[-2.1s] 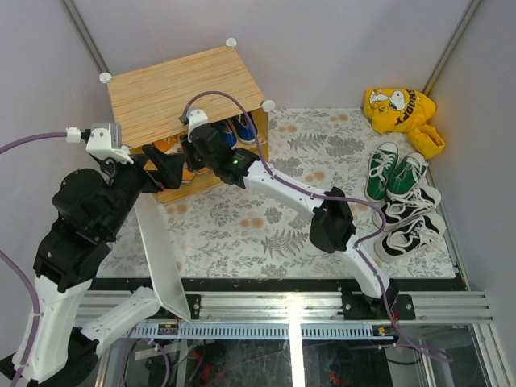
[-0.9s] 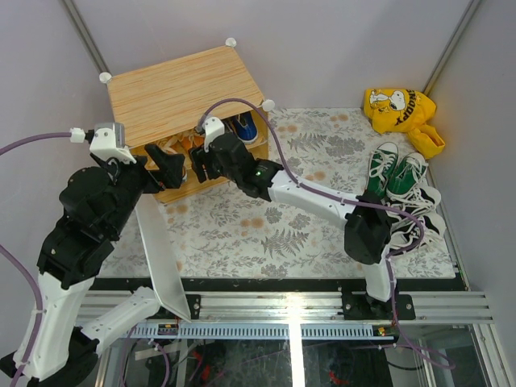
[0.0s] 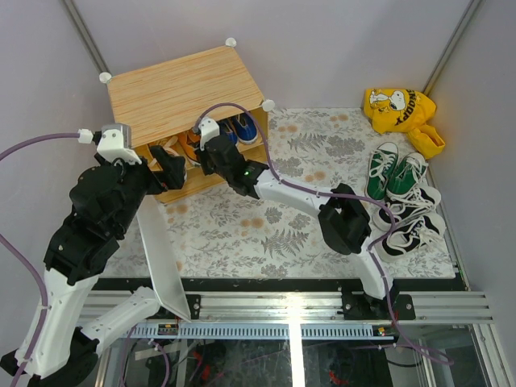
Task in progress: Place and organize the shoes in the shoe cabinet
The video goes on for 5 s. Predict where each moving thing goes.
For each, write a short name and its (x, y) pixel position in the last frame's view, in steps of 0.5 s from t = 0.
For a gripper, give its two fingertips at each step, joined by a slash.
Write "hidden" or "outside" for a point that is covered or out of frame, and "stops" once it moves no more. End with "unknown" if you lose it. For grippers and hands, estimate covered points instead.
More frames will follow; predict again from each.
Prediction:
orange sneaker: (170, 157) (170, 157) (170, 157) (169, 157) (165, 155) (162, 150) stops
robot's left gripper: (151, 158)/(184, 155) (151, 160)/(184, 157) (151, 158)/(184, 156) (154, 158)/(187, 155) (154, 158)/(187, 155) (154, 160)/(188, 157) (154, 162)/(187, 159) (154, 162)/(187, 159) (156, 163)/(189, 160) (168, 169)/(200, 168) (172, 168)/(204, 168)
robot's right gripper: (199, 156)/(201, 155) (192, 152)/(203, 146) (194, 170)/(210, 159) (174, 182)/(186, 168) (172, 173)/(176, 169) (163, 168)/(169, 162) (167, 163)/(178, 154) (172, 170)/(185, 159) (227, 173)/(253, 162) (371, 175)/(397, 191) (389, 205)/(406, 229)

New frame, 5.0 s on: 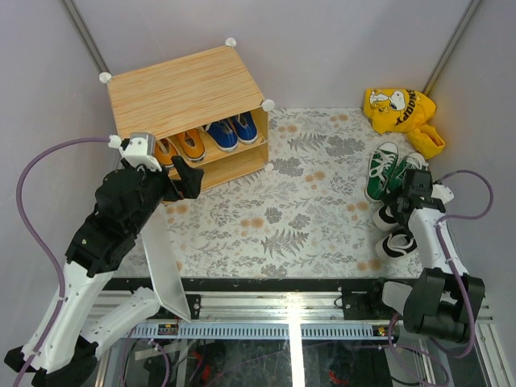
black sneaker with white laces: (407, 207) (407, 207) (407, 207) (397, 215) (405, 174) (302, 173) (265, 216) (262, 214) (260, 216) (248, 215) (235, 213)
black sneaker with white laces: (410, 237) (410, 237) (410, 237) (403, 244) (416, 208) (332, 186) (297, 221) (294, 219) (290, 218) (278, 213) (265, 208)
robot's right gripper: (390, 205)/(406, 228) (394, 208)/(411, 233) (393, 215)/(403, 234) (396, 232)/(397, 232) (406, 201)/(407, 202) (315, 184)/(316, 184) (282, 222)/(288, 221) (273, 226)/(295, 222) (274, 229)/(296, 227) (284, 227)/(286, 227) (268, 226)/(270, 225)

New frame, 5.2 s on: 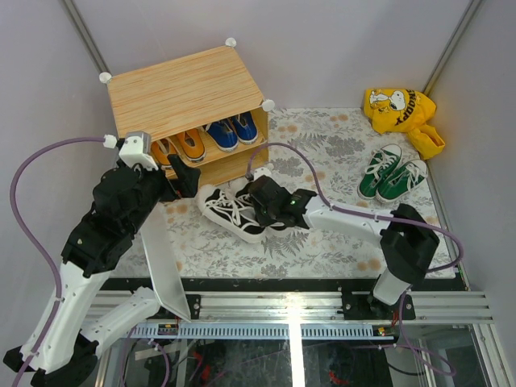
black sneaker with white laces: (231, 213) (223, 193) (218, 173) stops
black sneaker with white laces: (261, 206) (254, 188) (248, 168) (248, 168) (248, 168) (248, 168) (248, 167) (247, 161) (246, 155) stops
robot's right gripper: (258, 218)/(260, 217) (245, 200)/(247, 199) (242, 174)/(244, 174) (229, 163)/(246, 161) (230, 162)/(249, 159) (251, 184)/(270, 180) (248, 190)/(270, 182) (251, 182)/(269, 176) (249, 170)/(267, 166) (246, 164)/(263, 160) (244, 164)/(266, 160)

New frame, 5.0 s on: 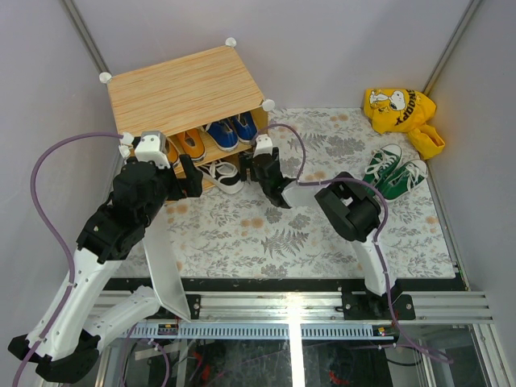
black sneaker with white laces: (214, 172) (214, 172) (214, 172) (213, 173) (209, 179) (222, 169) (227, 163) stops
robot's right gripper: (245, 165)/(267, 161) (244, 180)/(265, 171) (225, 186)/(244, 173) (223, 182)/(236, 172) (232, 176)/(232, 176) (242, 170)/(242, 170) (238, 158)/(247, 159) (234, 169)/(253, 170) (232, 185)/(254, 173) (235, 193)/(254, 181) (235, 182)/(246, 177)

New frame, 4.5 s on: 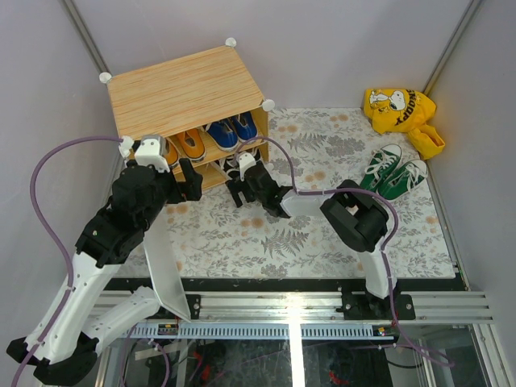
green sneaker: (380, 171) (380, 171) (380, 171) (380, 171) (380, 171) (380, 171) (380, 171) (380, 171) (379, 171) (378, 171) (334, 185)
green sneaker: (401, 181) (401, 181) (401, 181) (401, 181) (401, 181) (401, 181) (401, 181) (401, 181) (401, 181) (401, 182) (358, 187)
robot's right gripper: (235, 193)/(255, 180) (235, 183)/(247, 178) (231, 172)/(243, 168) (229, 170)/(243, 166) (257, 173)/(280, 170) (368, 172)/(390, 186) (371, 172)/(392, 184) (380, 164)/(401, 177) (377, 176)/(395, 186) (376, 180)/(393, 190) (378, 186)/(378, 186)

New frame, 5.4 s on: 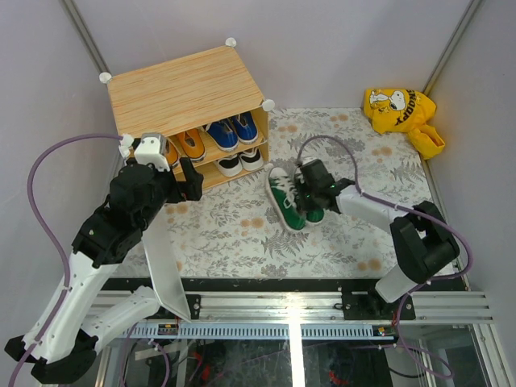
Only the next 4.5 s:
green sneaker: (285, 200) (276, 203) (268, 206) (266, 207) stops
green sneaker: (310, 192) (302, 196) (294, 200) (294, 201) (295, 201) (297, 200) (291, 199) stops
robot's right gripper: (301, 206)/(302, 206) (269, 221)/(287, 212) (278, 220)/(295, 212) (299, 225)/(299, 225) (306, 227)/(307, 227) (301, 228)/(302, 228) (292, 228)/(293, 228) (279, 233)/(291, 226) (264, 216)/(280, 211) (272, 220)/(288, 217)

